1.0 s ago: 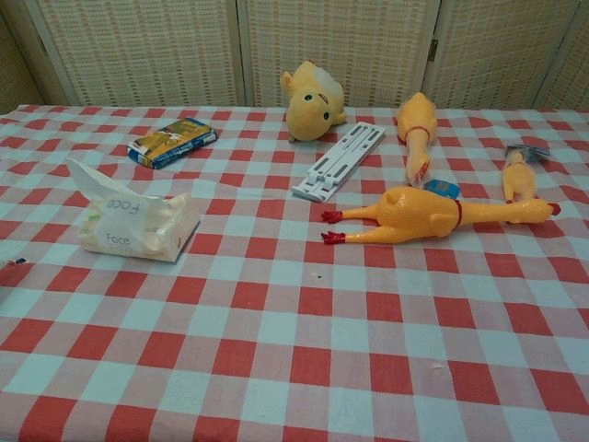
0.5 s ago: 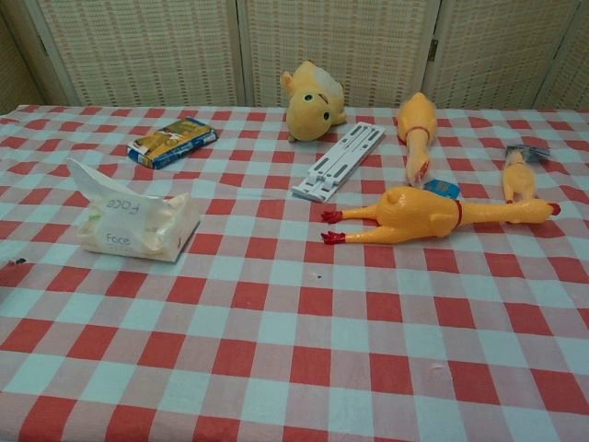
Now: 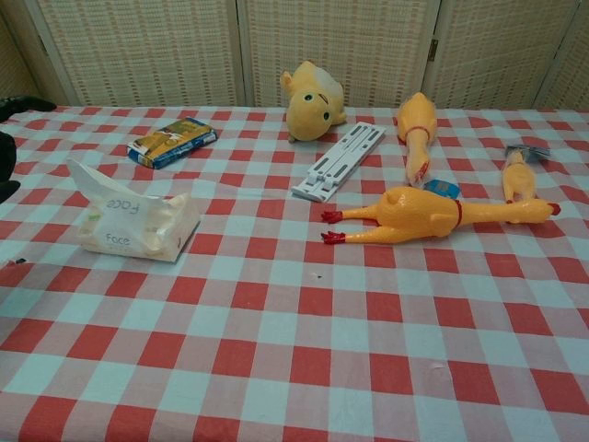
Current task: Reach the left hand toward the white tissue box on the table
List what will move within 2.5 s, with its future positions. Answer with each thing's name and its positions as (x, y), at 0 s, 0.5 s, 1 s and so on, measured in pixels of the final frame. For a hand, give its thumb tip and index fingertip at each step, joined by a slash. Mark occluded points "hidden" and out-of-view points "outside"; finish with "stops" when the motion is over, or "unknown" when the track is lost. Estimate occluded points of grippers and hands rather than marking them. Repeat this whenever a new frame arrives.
white tissue: (104, 183) (104, 183) (108, 181) (107, 180) (103, 178) (97, 172)
left robot hand: (17, 185)/(54, 107) (92, 195)/(128, 142) (117, 188)/(127, 176) (115, 185)/(130, 170) (103, 172)/(125, 148) (91, 148)/(103, 138)

